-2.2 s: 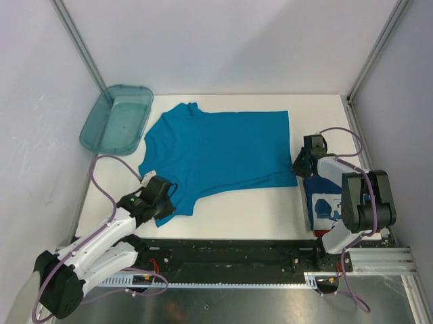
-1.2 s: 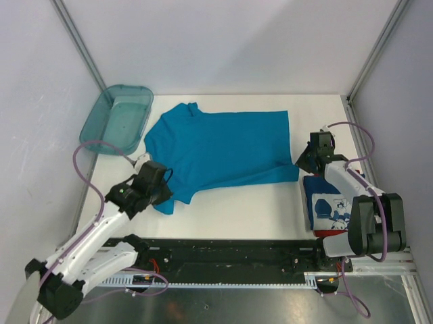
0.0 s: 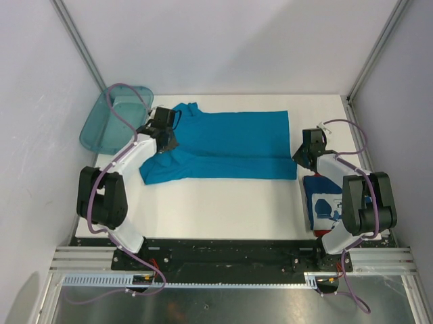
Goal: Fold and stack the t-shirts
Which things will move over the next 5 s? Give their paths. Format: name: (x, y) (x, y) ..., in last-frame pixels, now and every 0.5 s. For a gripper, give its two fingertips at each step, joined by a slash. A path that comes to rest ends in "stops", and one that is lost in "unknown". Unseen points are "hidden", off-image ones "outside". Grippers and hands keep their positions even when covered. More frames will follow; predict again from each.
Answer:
robot's left gripper: (169, 147)/(169, 147) (168, 149)/(168, 149) (169, 150)/(169, 150) (165, 145)/(178, 141) (157, 164)/(169, 158) (160, 159)/(168, 154) (166, 151)/(166, 151) (166, 149)/(166, 149) (167, 148)/(167, 148) (167, 146)/(167, 146) (169, 138)/(169, 138)
robot's right gripper: (297, 159)/(297, 159) (294, 150)/(294, 150) (293, 152)/(293, 152) (290, 144)/(297, 149) (267, 153)/(274, 156) (238, 153)/(246, 154) (201, 153)/(209, 151) (185, 159)/(195, 155) (181, 160)/(192, 154) (187, 157)/(191, 156) (194, 156)/(194, 155)

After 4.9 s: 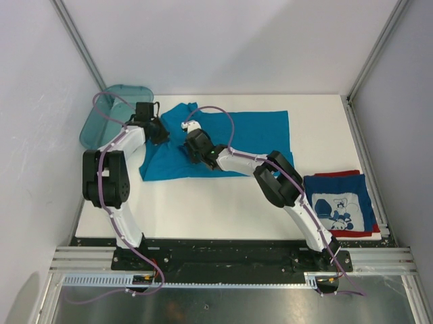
robot's left gripper: (169, 139)/(169, 139) (172, 141)/(172, 141) (172, 137)/(172, 137) (164, 140)/(174, 134) (166, 146)/(166, 146) (172, 147)/(172, 147) (171, 134)/(177, 130) (151, 154)/(156, 150) (148, 182)/(153, 176) (144, 180)/(149, 174) (144, 176)/(147, 173)
robot's right gripper: (192, 155)/(193, 155) (196, 152)/(197, 152) (198, 149)/(200, 149) (198, 145)/(206, 143) (192, 147)/(193, 147) (191, 154)/(192, 153) (193, 147)/(194, 146) (226, 141)/(227, 142) (249, 156)/(251, 157) (266, 167)/(267, 167) (275, 174)/(279, 176)

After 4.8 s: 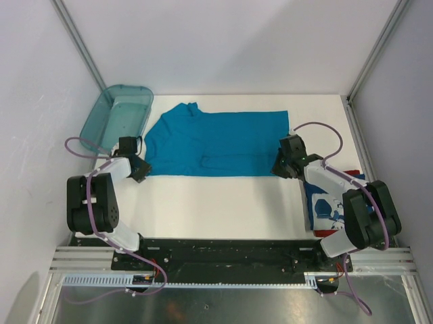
teal t-shirt: (217, 143) (217, 143) (217, 143) (217, 143) (217, 143) (217, 143) (218, 148) (216, 163) (214, 173) stops
robot's left gripper: (144, 177)/(148, 172) (144, 176)/(147, 173) (143, 174)/(148, 168) (143, 177)/(149, 169) (143, 178)/(150, 171) (143, 174)/(146, 171) (142, 174)/(142, 174) (136, 190)/(136, 190) (130, 205)/(135, 199) (136, 158)/(150, 150) (170, 122)/(181, 119)
robot's right gripper: (272, 172)/(273, 172) (283, 172)/(290, 175) (290, 173)/(297, 177) (292, 171)/(294, 172) (293, 172)/(293, 172) (293, 173)/(293, 173) (293, 177)/(293, 177) (295, 198)/(295, 198) (291, 210)/(296, 213) (282, 183)/(292, 189) (280, 158)/(288, 163)

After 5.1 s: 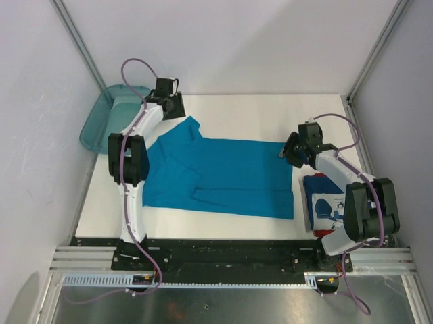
robot's left gripper: (173, 118)/(183, 116) (178, 124)/(187, 122) (183, 123)/(183, 123) (181, 123)/(181, 123) (175, 121)/(181, 120) (175, 119)/(183, 118) (175, 125)/(183, 124) (178, 126)/(181, 125) (179, 125)/(179, 125) stops
robot's right gripper: (278, 155)/(287, 161) (276, 153)/(284, 158) (276, 154)/(284, 159) (281, 150)/(288, 155) (282, 150)/(289, 155) (283, 150)/(291, 155) (284, 150)/(292, 156) (284, 150)/(292, 156) (284, 149)/(292, 154) (287, 144)/(294, 149) (291, 141)/(295, 143)

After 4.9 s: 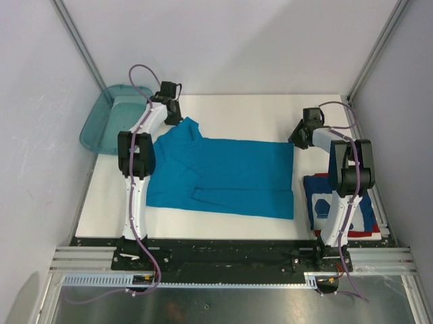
robot's left gripper: (177, 124)/(177, 124) (177, 124)/(177, 124) (178, 124)/(178, 124) (176, 123)/(176, 123) (172, 116)/(172, 116) (171, 116)/(171, 116) (167, 123)/(167, 123) (164, 131)/(164, 131) stops

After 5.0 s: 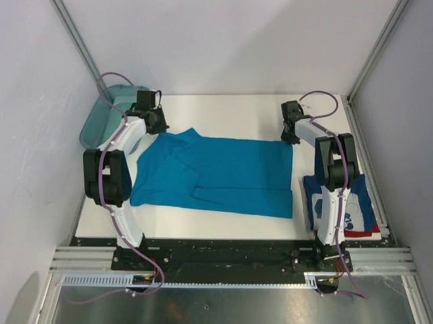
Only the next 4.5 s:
teal t-shirt: (212, 174) (212, 174) (212, 174) (212, 174) (212, 175) (212, 181) (211, 185) stops
robot's left gripper: (165, 130)/(165, 130) (164, 130)/(164, 130) (163, 130)/(163, 130) (162, 130)/(162, 130) (160, 131)/(160, 131) (151, 149)/(151, 149) (145, 155)/(145, 155) (146, 157)/(146, 157) (146, 165)/(146, 165) (142, 172)/(150, 165)
robot's right gripper: (291, 142)/(291, 142) (294, 144)/(294, 144) (295, 144)/(295, 144) (296, 138)/(296, 138) (292, 146)/(292, 146) (293, 161)/(293, 161) (292, 176)/(292, 176) (292, 179)/(292, 179) (292, 184)/(292, 184) (291, 181)/(295, 183)

